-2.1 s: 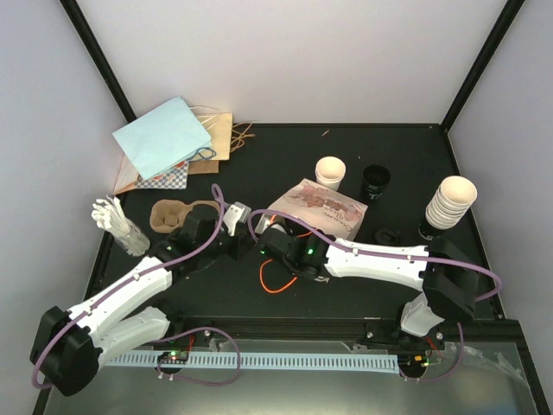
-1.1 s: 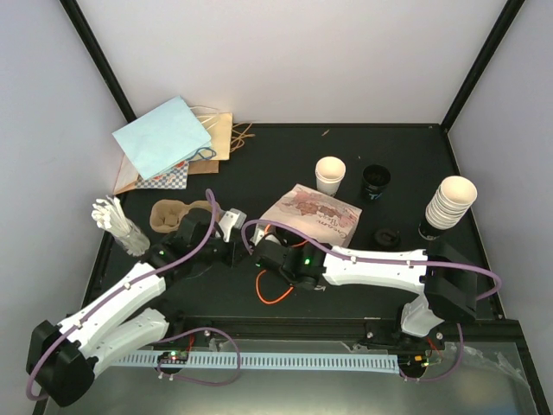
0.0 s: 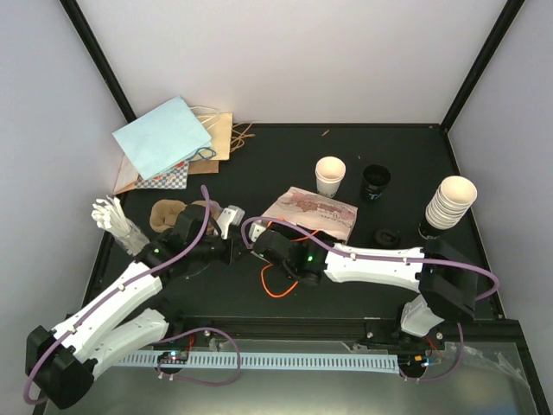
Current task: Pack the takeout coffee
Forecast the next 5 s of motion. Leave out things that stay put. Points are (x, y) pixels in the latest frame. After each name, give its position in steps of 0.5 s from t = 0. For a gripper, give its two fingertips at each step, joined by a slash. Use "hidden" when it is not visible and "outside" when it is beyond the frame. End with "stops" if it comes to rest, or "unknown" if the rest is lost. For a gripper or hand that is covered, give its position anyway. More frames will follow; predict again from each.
printed paper bag with orange handles: (306, 233) (305, 233) (301, 239) (298, 243) (298, 243) (298, 243) (298, 244) (298, 251) (303, 246) (312, 235) (321, 227)
robot's left gripper: (256, 245)/(256, 245) (255, 245)/(255, 245) (249, 254)/(249, 254) (246, 255)/(246, 255) (246, 253)/(246, 253) (246, 252)/(246, 252) (246, 252)/(246, 252) (245, 253)/(245, 253) (247, 247)/(250, 247) (255, 230)/(265, 230) (243, 213)/(258, 213)
robot's right gripper: (280, 234)/(287, 214) (279, 236)/(286, 216) (275, 246)/(282, 226) (272, 248)/(280, 227) (272, 247)/(280, 226) (272, 247)/(280, 226) (272, 247)/(281, 226) (288, 247)/(297, 226) (291, 242)/(300, 222) (297, 233)/(310, 215) (303, 230)/(318, 214)

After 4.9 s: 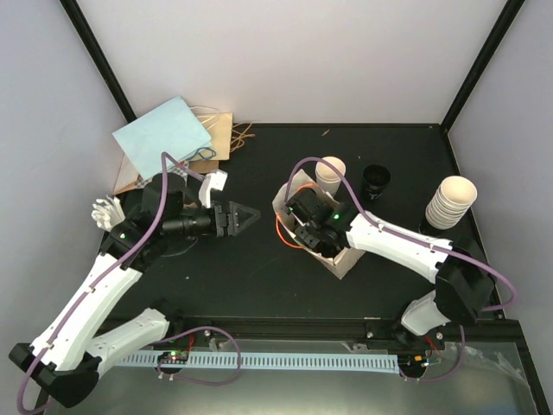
printed paper bag with orange handles: (320, 227) (328, 233) (330, 233) (333, 233) (332, 232) (326, 231) (317, 231) (311, 231) (307, 232) stops
robot's left gripper: (245, 214)/(259, 214) (239, 217)/(254, 218) (243, 237)/(257, 237) (257, 250)/(272, 251) (262, 260)/(278, 261) (270, 270)/(287, 271) (275, 276)/(291, 277) stops
robot's right gripper: (301, 231)/(316, 214) (309, 229)/(326, 216) (314, 227)/(333, 218) (314, 230)/(333, 222) (312, 230)/(332, 223) (305, 230)/(324, 224) (297, 230)/(315, 223) (290, 229)/(309, 222) (288, 231)/(307, 223) stops

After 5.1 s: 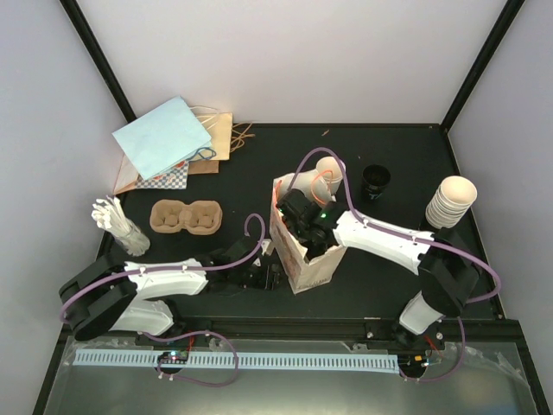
printed paper bag with orange handles: (307, 234) (314, 243) (311, 247) (309, 249) (305, 249) (307, 247) (310, 246) stops
robot's left gripper: (270, 278)/(287, 279) (268, 276)/(285, 277) (263, 275)/(283, 277) (241, 253)/(267, 256) (192, 228)/(225, 226) (167, 223)/(203, 218) (163, 224)/(200, 219) (150, 224)/(189, 218) (120, 216)/(147, 206) (119, 205)/(135, 198) (111, 200)/(124, 194)
robot's right gripper: (287, 233)/(307, 225) (295, 248)/(325, 233) (297, 239)/(328, 224) (292, 218)/(326, 203) (289, 208)/(323, 192) (268, 203)/(299, 188) (254, 191)/(276, 183) (267, 155)/(290, 137) (344, 193)/(374, 177) (348, 209)/(378, 193) (347, 215)/(378, 199)

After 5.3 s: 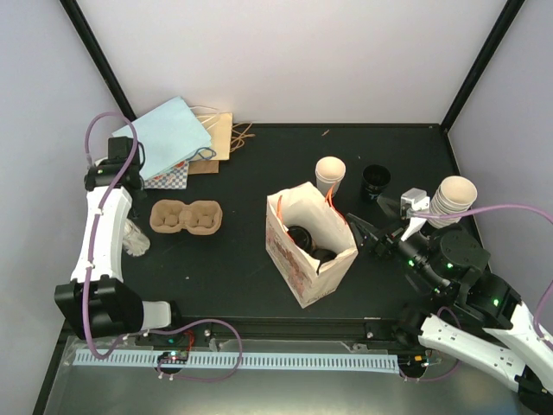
white wrapped straw: (123, 225) (123, 225) (122, 223) (121, 218) (106, 193) (127, 150) (231, 149) (261, 172) (288, 197) hidden hidden
robot's left gripper: (107, 205)/(119, 199) (110, 206)/(120, 201) (116, 202)/(118, 201) (104, 192)/(104, 191) (81, 159)/(82, 158) (93, 135)/(93, 135) (182, 138)/(182, 138) (238, 146)/(238, 146) (262, 172)/(262, 172) (273, 177)/(288, 199) (194, 146)/(230, 158)
robot's right gripper: (347, 216)/(378, 198) (347, 216)/(378, 198) (347, 216)/(377, 198) (342, 217)/(373, 199) (341, 217)/(371, 199) (342, 214)/(373, 197) (350, 212)/(384, 198) (358, 212)/(392, 200) (360, 211)/(393, 201) (361, 211)/(394, 201) (357, 214)/(390, 204)

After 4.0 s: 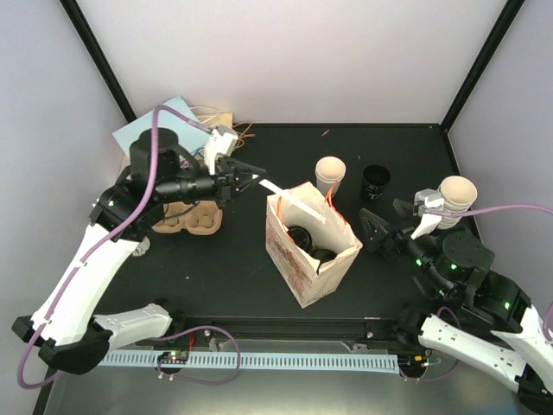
robot's left gripper: (264, 174)/(264, 174) (271, 175)/(288, 199) (182, 147)/(219, 155) (121, 195)/(158, 184) (111, 225)/(129, 217) (102, 233)/(117, 225) (103, 228)/(116, 221) (100, 227)/(110, 221) (105, 224)/(105, 224) (106, 210)/(106, 210) (93, 203)/(94, 203)
robot's right gripper: (361, 211)/(394, 201) (361, 211)/(394, 201) (356, 214)/(390, 204) (344, 224)/(376, 213) (337, 226)/(368, 213) (337, 226)/(367, 213) (336, 226)/(367, 213) (335, 226)/(366, 213) (335, 226)/(366, 213) (335, 226)/(365, 213) (331, 228)/(361, 214)

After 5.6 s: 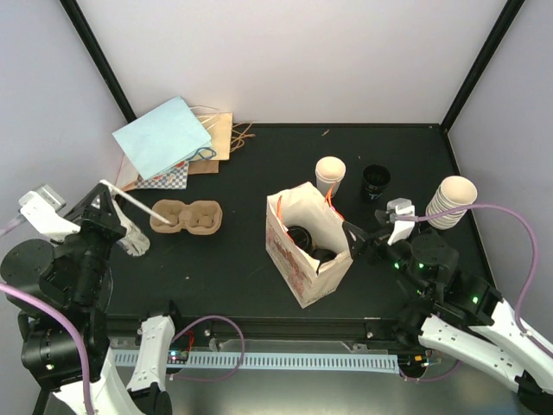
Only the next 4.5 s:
white wrapped straw: (136, 202) (175, 183) (207, 174) (239, 166) (268, 165) (293, 176) (300, 179) (304, 181) (306, 188) (313, 210)
robot's left gripper: (102, 185)/(102, 184) (138, 162)/(139, 162) (160, 144)/(160, 144) (205, 135)/(205, 135) (238, 122)/(238, 122) (268, 134)/(268, 134) (277, 138)/(277, 138) (285, 141)/(285, 141) (291, 145)/(291, 145) (306, 173)/(306, 173)
robot's right gripper: (343, 223)/(375, 212) (353, 221)/(386, 211) (363, 220)/(396, 213) stops

